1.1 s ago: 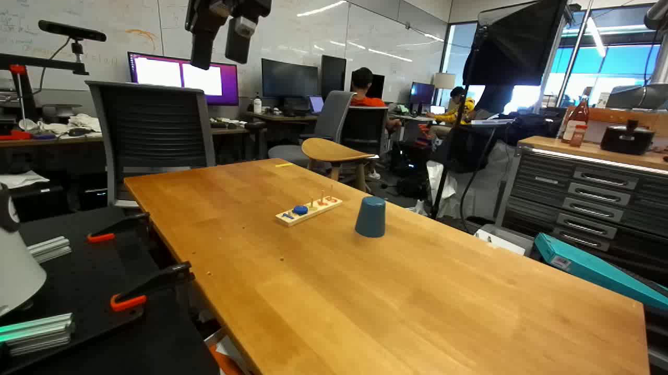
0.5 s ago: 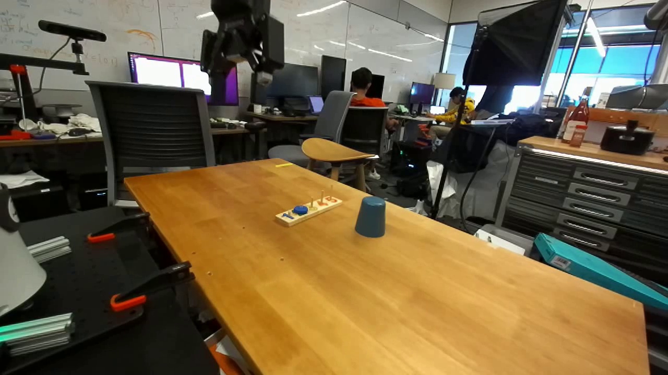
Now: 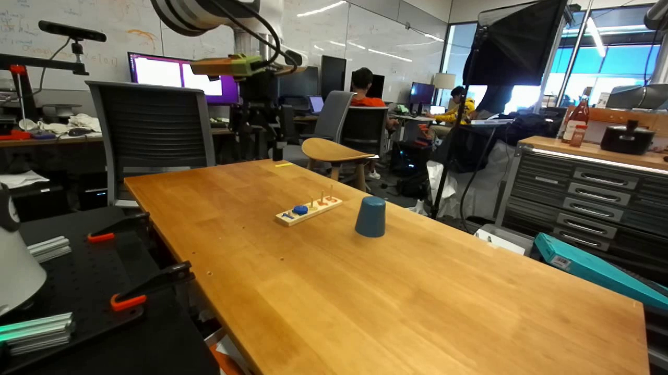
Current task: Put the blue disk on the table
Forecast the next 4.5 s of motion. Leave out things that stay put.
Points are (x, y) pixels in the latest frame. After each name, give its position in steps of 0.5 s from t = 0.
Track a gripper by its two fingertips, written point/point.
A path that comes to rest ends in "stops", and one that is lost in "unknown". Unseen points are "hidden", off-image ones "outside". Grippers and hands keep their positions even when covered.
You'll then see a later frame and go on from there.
blue disk: (300, 210) (300, 210) (300, 210) (300, 210) (300, 210) (301, 207) (306, 205) (314, 213) (318, 220) (316, 225)
gripper: (278, 161)/(246, 156) (306, 185)/(279, 179) (317, 204)/(291, 196) (315, 211)/(290, 202) (312, 213)/(290, 206) (308, 212)/(297, 208) (317, 192)/(306, 189) (331, 202)/(319, 199) (323, 227)/(310, 222) (329, 169)/(303, 164)

